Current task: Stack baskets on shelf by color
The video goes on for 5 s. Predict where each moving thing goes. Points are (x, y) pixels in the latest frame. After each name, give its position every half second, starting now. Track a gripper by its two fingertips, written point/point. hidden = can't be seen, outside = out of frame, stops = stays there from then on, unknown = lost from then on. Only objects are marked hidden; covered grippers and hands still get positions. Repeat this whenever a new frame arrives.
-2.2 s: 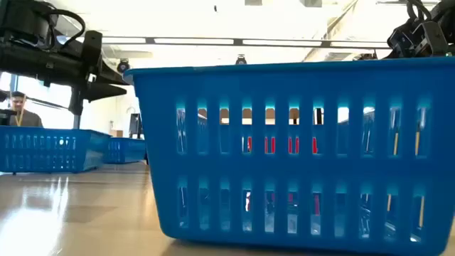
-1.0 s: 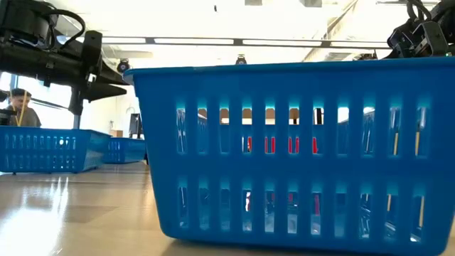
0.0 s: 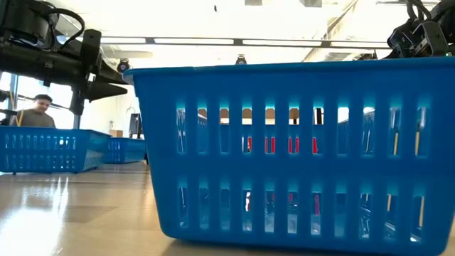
blue plastic basket: (51, 149) (51, 149) (51, 149) (51, 149) (51, 149) (51, 149) (51, 149) (51, 149) (51, 149) (48, 149) (81, 101)
robot's left gripper: (128, 91)/(131, 84) (128, 91)/(131, 84) (128, 91)/(131, 83) (131, 83)/(133, 73) (136, 31)/(135, 19) (127, 30)/(127, 16) (98, 62)/(96, 50) (65, 98)/(58, 88) (56, 129)/(49, 126) (46, 152)/(45, 152) (81, 83)/(81, 83)

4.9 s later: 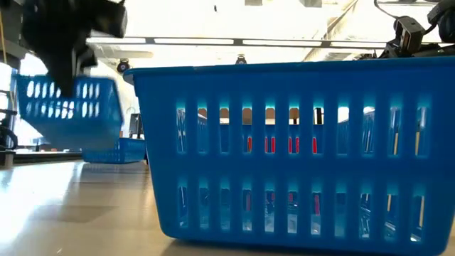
blue plastic basket: (71, 111) (146, 38) (181, 52) hidden hidden hidden hidden hidden hidden hidden hidden
robot's left gripper: (72, 96)/(72, 96) (147, 28)/(147, 28) (181, 47)/(181, 47) (180, 78)/(180, 78) (178, 86)/(178, 86) (178, 85)/(177, 86) (185, 57)/(184, 57) (179, 18)/(178, 15) (174, 32)/(173, 28) (171, 40)/(171, 36) (171, 41)/(170, 37)
robot's right gripper: (348, 79)/(348, 87) (348, 79)/(348, 87) (348, 79)/(348, 88) (348, 79)/(348, 88) (348, 79)/(348, 88) (353, 49)/(351, 60) (346, 16)/(343, 27) (336, 24)/(334, 35) (340, 33)/(336, 43) (319, 39)/(314, 53) (308, 80)/(304, 95)

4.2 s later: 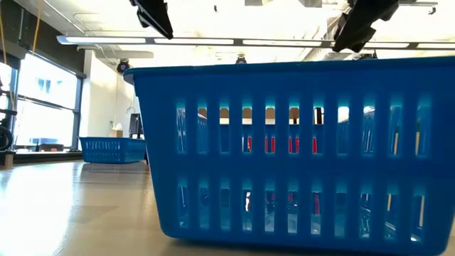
red plastic basket: (280, 164) (280, 164) (280, 164) (280, 164) (272, 140) (259, 94) (238, 40) (232, 62) hidden hidden hidden
robot's right gripper: (340, 40)/(334, 49) (306, 45)/(302, 61) (305, 104)/(302, 116) (301, 148)/(301, 155) (303, 132)/(303, 132) (273, 61)/(273, 61) (243, 25)/(243, 25) (245, 61)/(245, 61) (241, 84)/(241, 84) stops

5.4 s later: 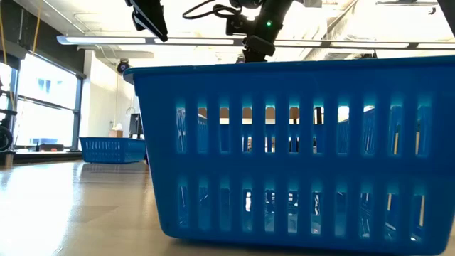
yellow plastic basket: hidden hidden hidden hidden hidden hidden (181, 139) (203, 70) (200, 45) (194, 43) (195, 45)
robot's left gripper: (166, 41)/(166, 36) (166, 41)/(166, 36) (149, 49)/(152, 42) (153, 88)/(160, 83) (158, 125)/(167, 121) (162, 151)/(171, 148) (171, 142)/(172, 142) (190, 91)/(190, 91) (184, 53)/(184, 53) (176, 54)/(176, 54) (177, 53)/(178, 53)
robot's right gripper: (241, 83)/(241, 83) (241, 71)/(241, 71) (242, 39)/(244, 41) (250, 28)/(250, 31) (252, 23)/(251, 26) (252, 21)/(251, 24) (255, 2)/(252, 8) outside outside (209, 7)/(207, 12) (204, 42)/(203, 43)

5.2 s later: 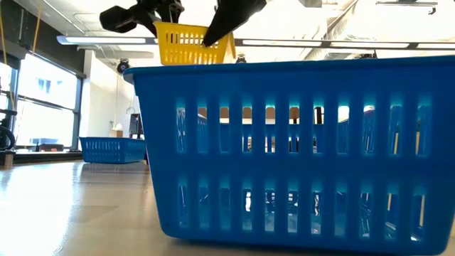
yellow plastic basket: (195, 46) (208, 56) (225, 49) (249, 36) hidden hidden hidden hidden hidden hidden hidden
robot's left gripper: (175, 54)/(177, 53) (172, 57)/(183, 52) (186, 43)/(195, 37) (194, 17)/(200, 11) (183, 5)/outside (173, 20)/(177, 16) (170, 25)/(175, 21) (171, 25)/(175, 21) (171, 24)/(176, 20) (164, 28)/(167, 22) (158, 41)/(159, 35)
robot's right gripper: (205, 45)/(205, 45) (225, 57)/(225, 57) (239, 50)/(239, 50) (260, 27)/(260, 27) (279, 32)/(279, 32) (288, 55)/(288, 55) (292, 78)/(292, 78) (292, 81)/(292, 81) (292, 68)/(291, 69) (302, 44)/(302, 47) (309, 10)/(310, 18)

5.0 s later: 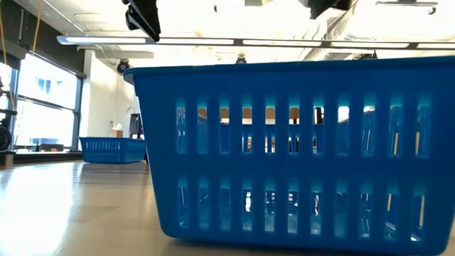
blue plastic basket: (302, 155) (302, 155) (302, 155) (302, 155) (311, 152) (322, 149) (300, 133) (231, 100) (161, 67) (154, 58) (155, 62)
robot's left gripper: (158, 41)/(159, 35) (179, 25)/(178, 14) (170, 38)/(166, 28) (140, 55)/(136, 49) (135, 51)/(130, 47) (130, 38)/(122, 33) (123, 10)/outside outside outside (130, 17)/(117, 12) (131, 46)/(119, 46)
robot's right gripper: (309, 10)/(310, 18) (306, 3)/(308, 11) (309, 0)/(312, 14) (344, 28)/(353, 41) (344, 91)/(362, 100) (344, 151)/(359, 155) (282, 127)/(283, 127) (217, 68)/(217, 69) (202, 67)/(202, 67) (197, 61)/(197, 61) (196, 59)/(196, 59)

